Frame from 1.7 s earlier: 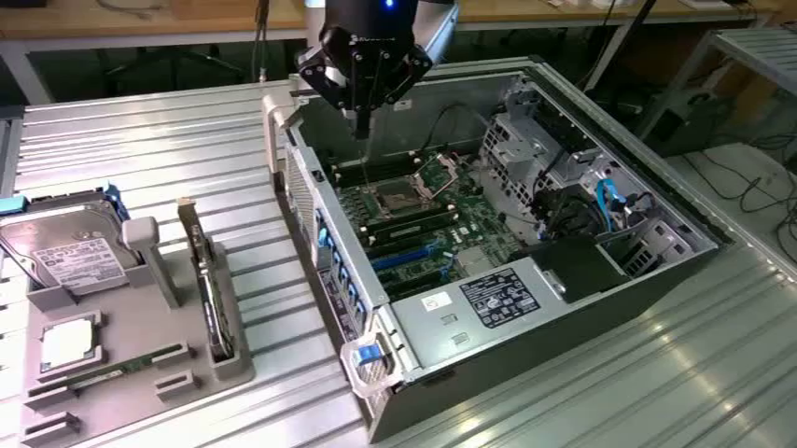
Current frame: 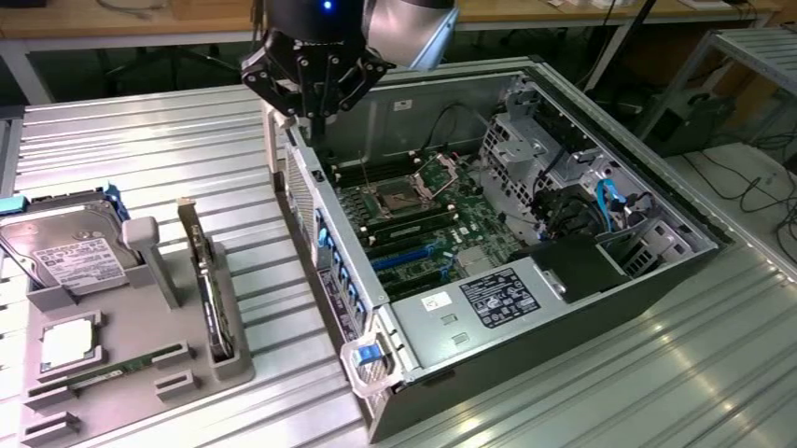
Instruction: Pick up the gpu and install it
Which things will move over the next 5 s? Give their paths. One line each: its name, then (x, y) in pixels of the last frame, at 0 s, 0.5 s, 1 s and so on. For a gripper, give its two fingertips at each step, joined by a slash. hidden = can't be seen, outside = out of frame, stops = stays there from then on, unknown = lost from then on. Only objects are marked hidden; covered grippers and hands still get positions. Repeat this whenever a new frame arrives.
gripper: (316, 140)/(316, 140) (308, 142)/(307, 142) (290, 146)/(289, 146) (280, 148)/(280, 148) (272, 149)/(271, 149) (264, 151)/(263, 151) (253, 153)/(253, 153) (245, 155)/(244, 155) (236, 157)/(235, 157) (225, 159)/(224, 159) (215, 161)/(214, 161)

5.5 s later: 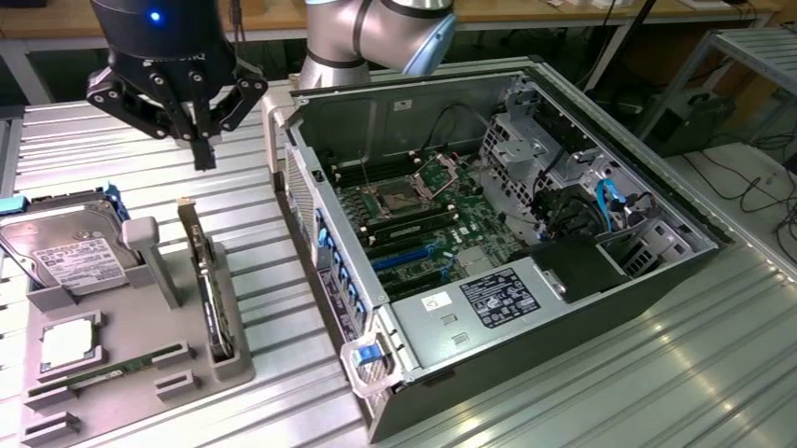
gripper: (202, 164)/(202, 164) (191, 166)/(190, 166) (180, 169)/(179, 169) (168, 171)/(168, 172) (164, 172)/(164, 172) (164, 172)/(164, 172) (164, 172)/(164, 172) (176, 171)/(152, 174) (193, 166)/(132, 175) (197, 170)/(128, 181) (199, 180)/(129, 193)

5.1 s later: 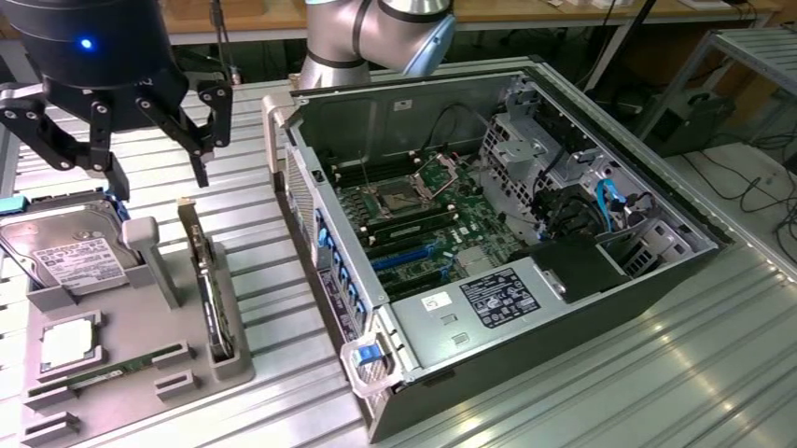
gripper: (199, 181)/(129, 193) (199, 181)/(129, 195) (200, 183)/(130, 198) (201, 185)/(132, 201) (202, 187)/(133, 205) (202, 190)/(135, 209) (204, 194)/(137, 215) (205, 198)/(139, 220) (206, 205)/(141, 227) (208, 211)/(144, 234) (209, 218)/(146, 240)

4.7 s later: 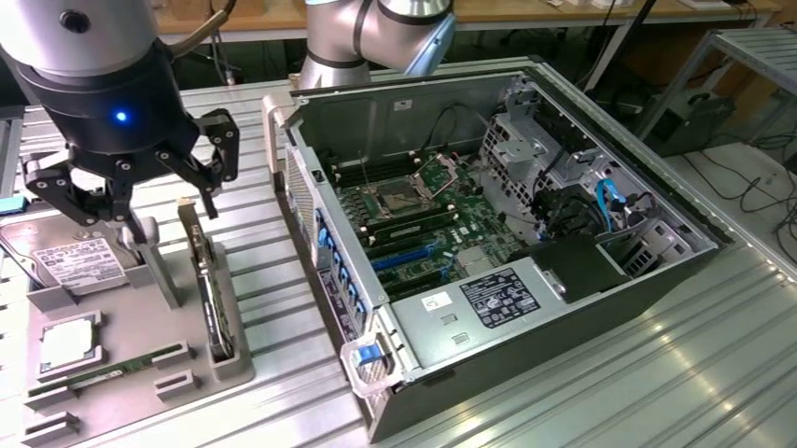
gripper: (208, 214)/(145, 237) (209, 221)/(146, 243) (211, 227)/(149, 249) (212, 233)/(151, 255) (213, 236)/(153, 259) stops

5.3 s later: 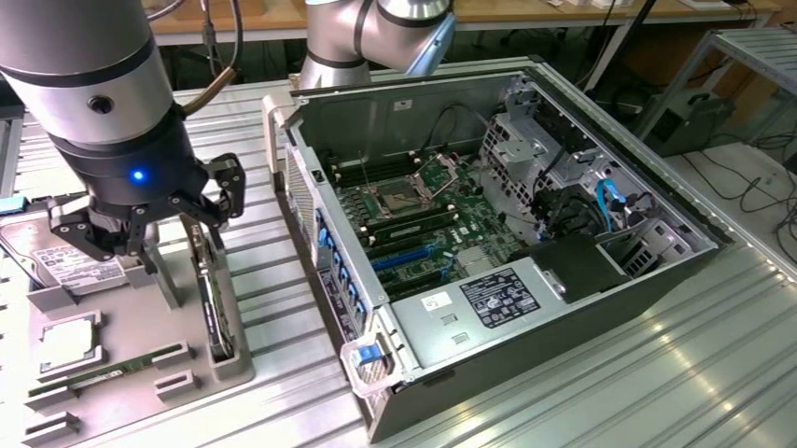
gripper: (215, 245)/(156, 266) (217, 251)/(157, 272) (219, 258)/(159, 278) (219, 263)/(159, 282) (220, 268)/(160, 285) (223, 274)/(163, 291) (226, 279)/(167, 295) (228, 284)/(170, 300) (230, 284)/(174, 299) (230, 286)/(174, 301) (231, 291)/(177, 306)

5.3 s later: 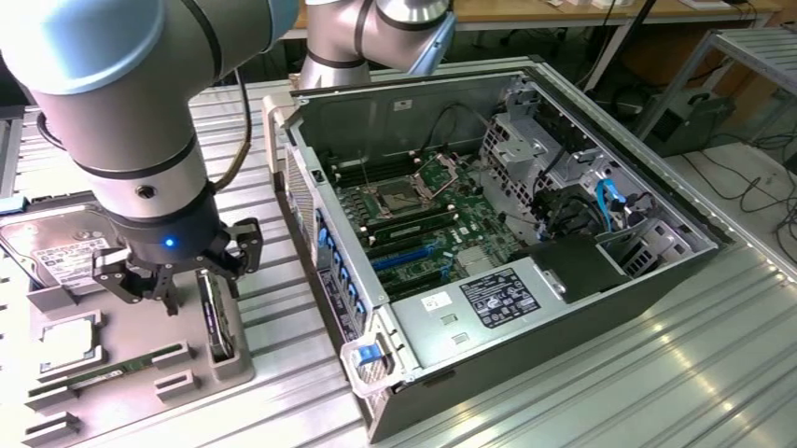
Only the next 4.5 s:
gripper: (233, 294)/(178, 309) (235, 295)/(182, 310) (236, 296)/(183, 311) (232, 300)/(187, 312) (225, 303)/(196, 311) (226, 303)/(204, 309) stops

